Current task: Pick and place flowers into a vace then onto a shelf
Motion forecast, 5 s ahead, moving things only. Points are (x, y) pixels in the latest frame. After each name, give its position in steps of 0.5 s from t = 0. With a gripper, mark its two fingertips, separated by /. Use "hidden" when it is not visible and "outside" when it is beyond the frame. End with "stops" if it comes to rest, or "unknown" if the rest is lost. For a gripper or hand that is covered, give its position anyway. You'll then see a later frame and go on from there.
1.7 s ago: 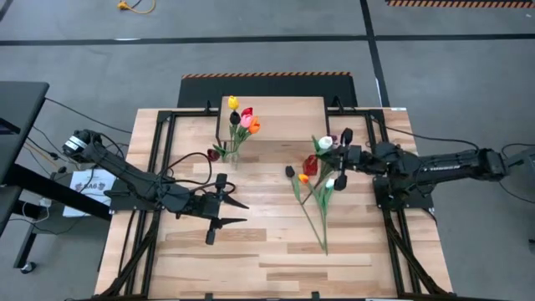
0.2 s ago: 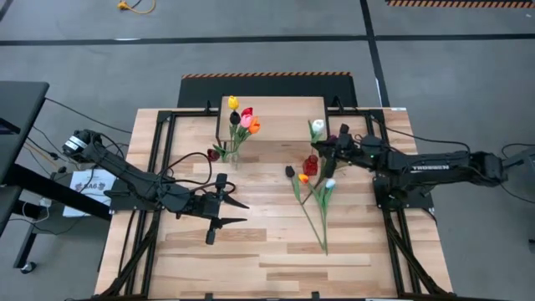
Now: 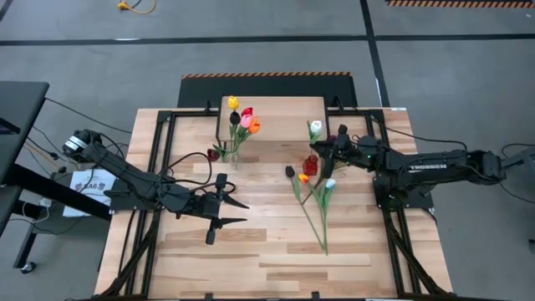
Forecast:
white tulip: (326, 210) (326, 210) (326, 210) (326, 210) (326, 210) (326, 210) (328, 209) (337, 210) (340, 204) (330, 189) (344, 174)
yellow-orange tulip: (318, 207) (318, 207) (318, 207) (318, 207) (318, 207) (318, 207) (322, 207) (329, 211) stops
robot's right gripper: (309, 144)/(310, 143) (311, 153)/(313, 146) (319, 166)/(322, 159) (333, 196)/(337, 191) (328, 207)/(334, 202) (323, 207)/(329, 202) (326, 206)/(329, 204) (335, 211)/(335, 211) (341, 203)/(341, 203) (323, 187)/(323, 187) (341, 168)/(341, 168)

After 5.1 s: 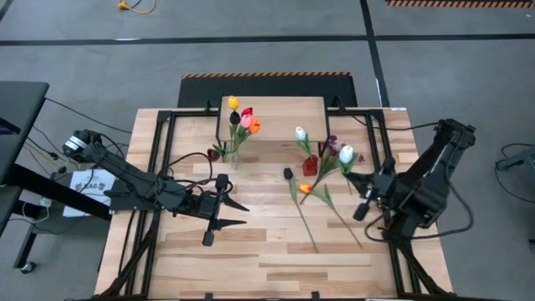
white tulip: (348, 171) (321, 217) (327, 181) (327, 166) (326, 151) (323, 142) (318, 136) (313, 145) stops
robot's right gripper: (344, 172)/(344, 172) (322, 224)/(322, 224) (321, 184)/(321, 184) (329, 159)/(329, 159) (326, 147)/(326, 147) (317, 144)/(317, 144) (316, 141)/(316, 140) (314, 145)/(315, 140) (317, 153)/(317, 145) (321, 183)/(319, 176) (328, 201)/(328, 194)

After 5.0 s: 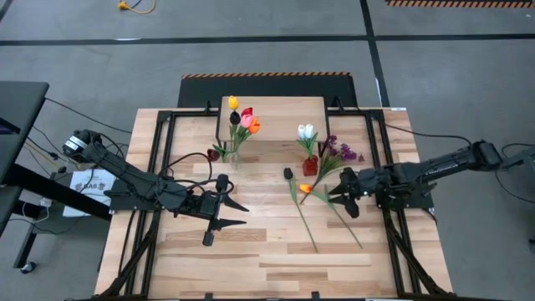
yellow-orange tulip: (329, 209) (326, 210) (323, 211) (323, 211) (320, 211) (320, 210) (322, 210) (322, 206) (316, 196) (309, 187) (299, 181)
robot's left gripper: (249, 212)/(247, 222) (249, 213)/(247, 223) (249, 213)/(247, 223) (249, 213)/(247, 223) (249, 213)/(247, 223) (249, 213)/(247, 223) (246, 220)/(243, 230) (244, 219)/(241, 230) (237, 212)/(234, 223) (236, 211)/(234, 222) (235, 208)/(234, 219)
robot's right gripper: (328, 201)/(328, 194) (334, 207)/(335, 200) (327, 210)/(329, 203) (322, 212)/(323, 205) (320, 211)/(322, 203) (320, 207)/(322, 203) (322, 204)/(322, 204) (324, 200)/(324, 200) (317, 197)/(317, 197) (315, 186)/(315, 186) (311, 177)/(311, 177)

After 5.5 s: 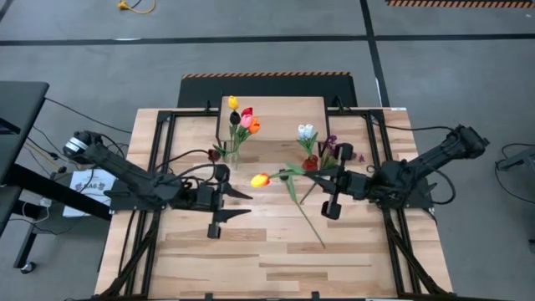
yellow-orange tulip: (289, 176) (275, 183) (258, 196) (254, 197) (249, 197) (252, 198) (260, 199) (268, 200) stops
dark burgundy tulip: (222, 156) (222, 156) (223, 156) (224, 156) (224, 156) (228, 154) (235, 151) (242, 148) (245, 147) stops
robot's left gripper: (253, 199)/(252, 209) (261, 190)/(261, 200) (263, 191)/(262, 202) (264, 190)/(263, 201) (263, 190)/(262, 201) (263, 191)/(263, 192) (270, 185)/(270, 185) (284, 195)/(284, 195) stops
robot's right gripper: (304, 174)/(304, 174) (290, 180)/(290, 180) (273, 190)/(273, 190) (261, 195)/(261, 195) (260, 195)/(260, 195) (261, 197)/(261, 196) (288, 193)/(288, 187) (278, 198)/(278, 192) (280, 204)/(279, 197) (277, 210)/(274, 195) (271, 200)/(271, 197)

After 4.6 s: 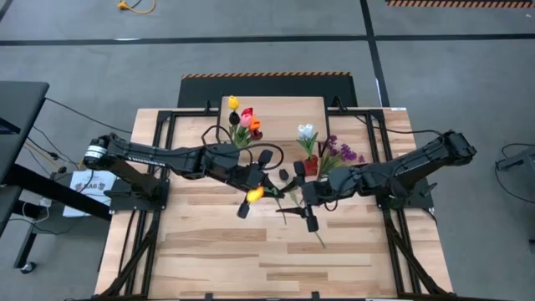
yellow-orange tulip: (267, 200) (269, 196) (267, 197) (296, 175) (325, 152) (329, 142) (326, 140) (319, 141) (315, 140) (312, 142) (306, 146)
robot's left gripper: (284, 196)/(284, 196) (284, 196)/(284, 196) (271, 188)/(269, 197) (248, 181)/(245, 195) (227, 182)/(226, 194) (215, 189)/(216, 201) (209, 188)/(211, 200) stops
robot's right gripper: (276, 210)/(273, 196) (271, 198)/(271, 197) (272, 197)/(271, 197) (273, 186)/(273, 186) (315, 156)/(315, 156) (329, 141)/(329, 141) (323, 141)/(323, 141) (317, 143)/(317, 143) (313, 142)/(313, 142) (314, 144)/(316, 141) (312, 153)/(317, 143)

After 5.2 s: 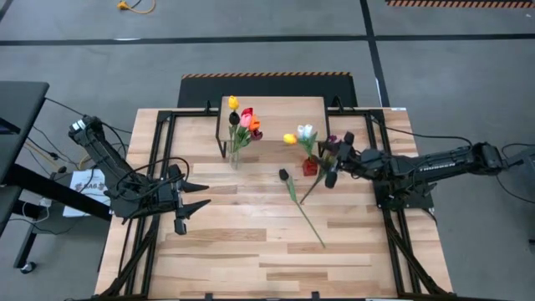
black tulip: (299, 205) (299, 205) (299, 205) (299, 205) (298, 206) (297, 206) (291, 211) (283, 208) (273, 199) (261, 193) (252, 189)
robot's left gripper: (209, 188)/(211, 200) (210, 193)/(211, 205) (211, 197)/(211, 209) (211, 196)/(211, 208) (211, 199)/(211, 211) (211, 199)/(211, 211) (211, 199)/(211, 211) (211, 203)/(210, 215) (213, 200)/(213, 212) (225, 193)/(225, 206) (244, 188)/(242, 201)
robot's right gripper: (311, 157)/(317, 145) (311, 175)/(315, 163) (311, 198)/(313, 188) (310, 213)/(313, 206) (301, 220)/(304, 213) (301, 215)/(304, 211) (303, 214)/(303, 214) (296, 215)/(296, 215) (295, 204)/(295, 204) (283, 198)/(283, 198) (275, 195)/(275, 195)

